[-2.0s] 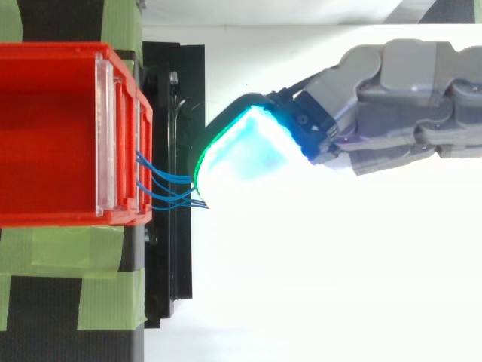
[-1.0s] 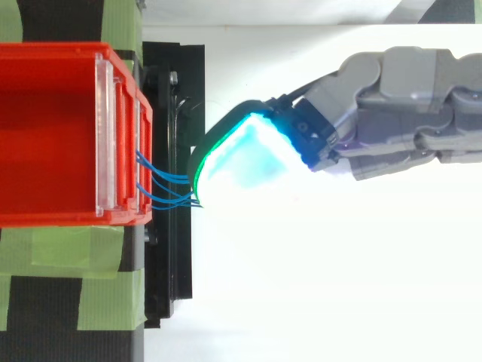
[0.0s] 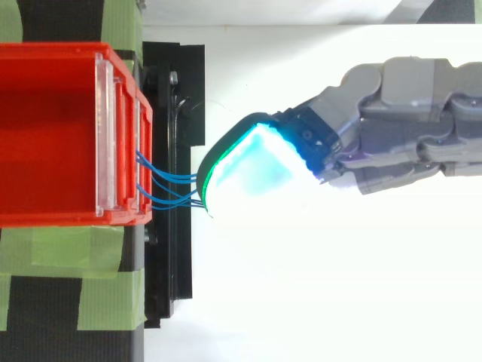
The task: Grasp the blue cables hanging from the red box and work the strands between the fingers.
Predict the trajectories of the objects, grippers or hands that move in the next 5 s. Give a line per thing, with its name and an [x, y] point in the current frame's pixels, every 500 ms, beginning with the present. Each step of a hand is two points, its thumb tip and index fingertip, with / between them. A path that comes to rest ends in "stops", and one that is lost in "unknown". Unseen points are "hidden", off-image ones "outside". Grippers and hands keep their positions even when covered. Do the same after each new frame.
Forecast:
blue cable bundle: [200, 188] [200, 188] [200, 188] [200, 188] [200, 188] [199, 190] [198, 197] [197, 203] [197, 222] [197, 247] [202, 260]
robot hand: [480, 324]/[215, 212] [480, 321]/[224, 214] [451, 260]/[263, 177] [437, 205]/[290, 136] [408, 200]/[277, 124] [356, 219]/[245, 147] [329, 261]/[213, 178] [302, 303]/[182, 209] [292, 351]/[156, 254] [303, 360]/[147, 299] [306, 360]/[146, 316]

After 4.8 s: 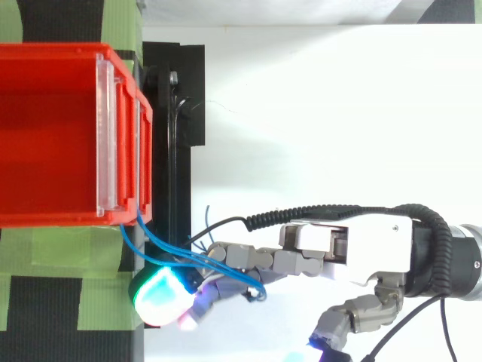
blue cable bundle: [199, 256] [206, 265] [210, 259] [212, 259] [217, 250] [222, 241] [224, 233] [227, 228] stops
robot hand: [305, 360]/[145, 315] [307, 360]/[147, 318] [307, 360]/[150, 317] [314, 360]/[191, 360] [299, 359]/[209, 353] [284, 356]/[228, 345] [268, 346]/[239, 333] [258, 335]/[241, 324] stops

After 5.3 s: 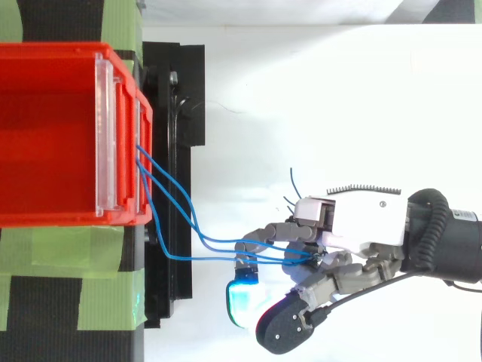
blue cable bundle: [230, 226] [230, 226] [230, 226] [230, 226] [224, 230] [230, 207] [231, 192] [235, 177] [237, 169] [237, 169] [232, 176]
robot hand: [258, 338]/[244, 324] [258, 338]/[244, 324] [258, 338]/[244, 324] [258, 339]/[245, 325] [247, 333]/[236, 323] [255, 249]/[239, 247] [252, 211]/[244, 228] [248, 186]/[251, 204] [241, 185]/[251, 189] [231, 198]/[249, 185] [223, 210]/[240, 190]

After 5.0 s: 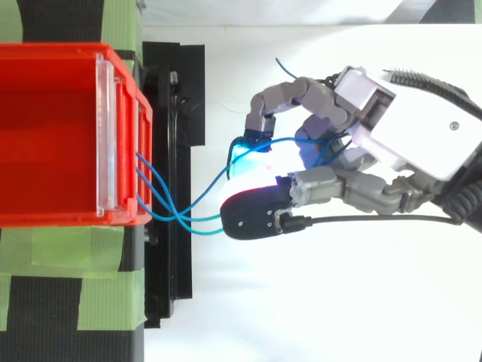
blue cable bundle: [232, 176] [226, 172] [224, 165] [223, 158] [223, 164] [224, 177] [225, 190] [227, 194] [228, 198] [228, 202] [228, 203]
robot hand: [223, 210]/[240, 190] [204, 196]/[224, 168] [203, 181]/[223, 160] [191, 164]/[217, 146] [186, 166]/[216, 155] [190, 180]/[221, 179] [194, 194]/[225, 204] [199, 196]/[231, 209] [202, 200]/[235, 214] [203, 206]/[236, 219] [203, 207]/[236, 219]

